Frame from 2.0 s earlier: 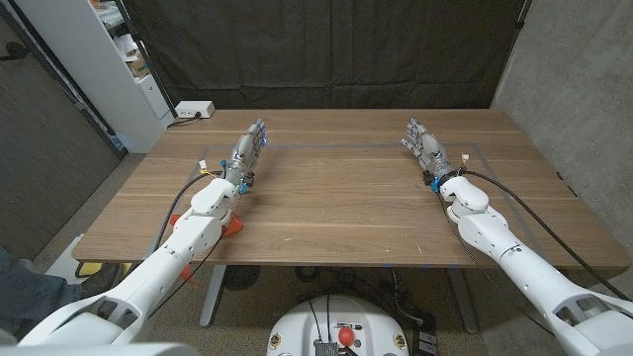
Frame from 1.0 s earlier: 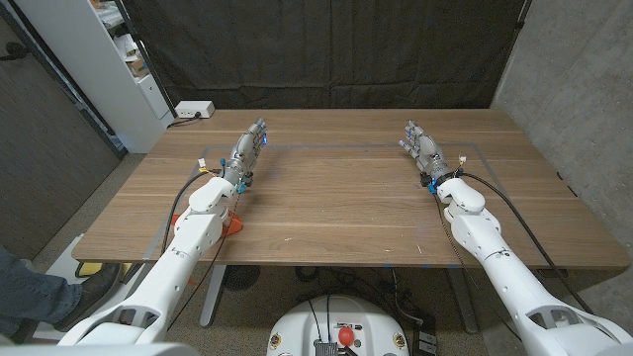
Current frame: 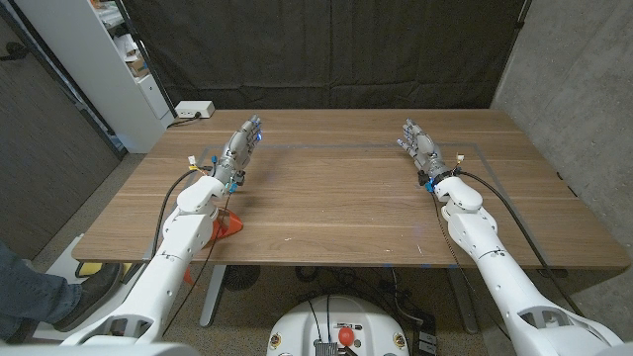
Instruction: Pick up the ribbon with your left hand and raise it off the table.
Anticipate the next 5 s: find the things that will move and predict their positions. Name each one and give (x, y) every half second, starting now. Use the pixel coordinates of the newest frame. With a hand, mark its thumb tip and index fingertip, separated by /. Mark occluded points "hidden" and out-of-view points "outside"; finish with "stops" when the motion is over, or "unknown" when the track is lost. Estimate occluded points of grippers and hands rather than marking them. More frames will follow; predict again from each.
left robot hand: (258, 123)/(255, 116) (256, 123)/(253, 116) (252, 123)/(249, 116) (246, 125)/(243, 118) (241, 127)/(238, 120) (236, 129)/(232, 122) (231, 131)/(226, 125) (228, 133)/(223, 127) (228, 137)/(223, 132) stops

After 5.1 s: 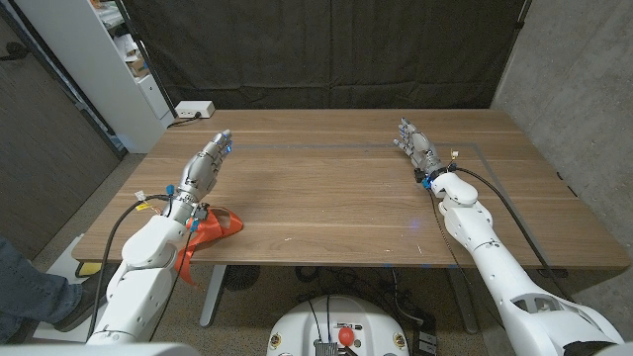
left robot hand: (226, 138)/(221, 133) (221, 142)/(216, 137) (215, 144)/(210, 139) (206, 147)/(202, 142) (196, 150)/(193, 145) (187, 153)/(184, 148) (184, 157)/(181, 151) (185, 160)/(182, 154) (186, 165)/(181, 157) (189, 169)/(181, 159) (191, 173)/(182, 162)

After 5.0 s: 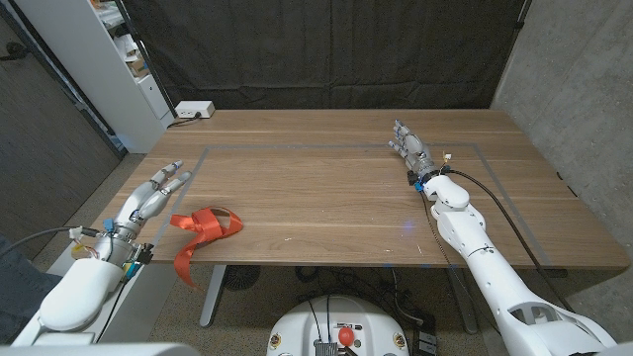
left robot hand: (191, 173)/(182, 162) (194, 178)/(182, 165) (196, 181)/(181, 166) (200, 186)/(184, 168) (205, 193)/(187, 169) (207, 199)/(189, 171) (209, 208)/(191, 176) (210, 219)/(194, 182) (211, 227)/(197, 189) (212, 232)/(199, 195) (214, 234)/(203, 201)

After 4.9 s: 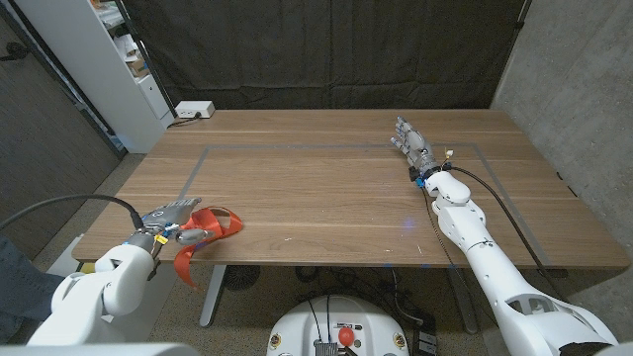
orange-red ribbon: (206, 232) (206, 232) (206, 232) (206, 233) (207, 234) (208, 235) (213, 235) (219, 233) (223, 228) (225, 223) (224, 218)
left robot hand: (214, 233)/(202, 200) (218, 235)/(206, 204) (220, 238)/(208, 209) (221, 240)/(210, 213) (215, 236)/(208, 215) (209, 233)/(206, 217) (208, 230)/(207, 217) (212, 227)/(211, 216) (217, 221)/(215, 210) (219, 210)/(219, 200) (219, 203)/(219, 193)

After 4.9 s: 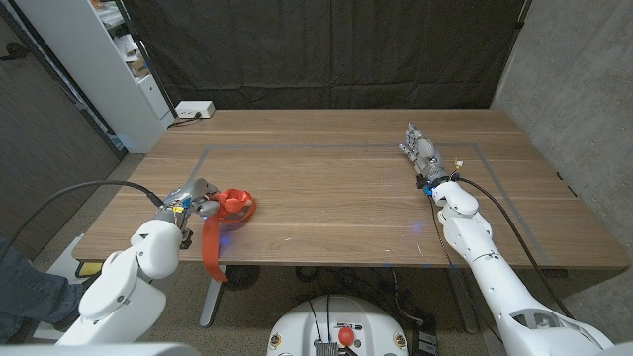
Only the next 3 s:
orange-red ribbon: (225, 219) (223, 215) (220, 210) (216, 203) (213, 195) (213, 186) (212, 177)
left robot hand: (220, 204)/(220, 194) (218, 198)/(218, 188) (213, 191)/(213, 181) (210, 182)/(209, 170) (208, 170)/(206, 158) (206, 162)/(204, 151) (204, 155)/(202, 145)

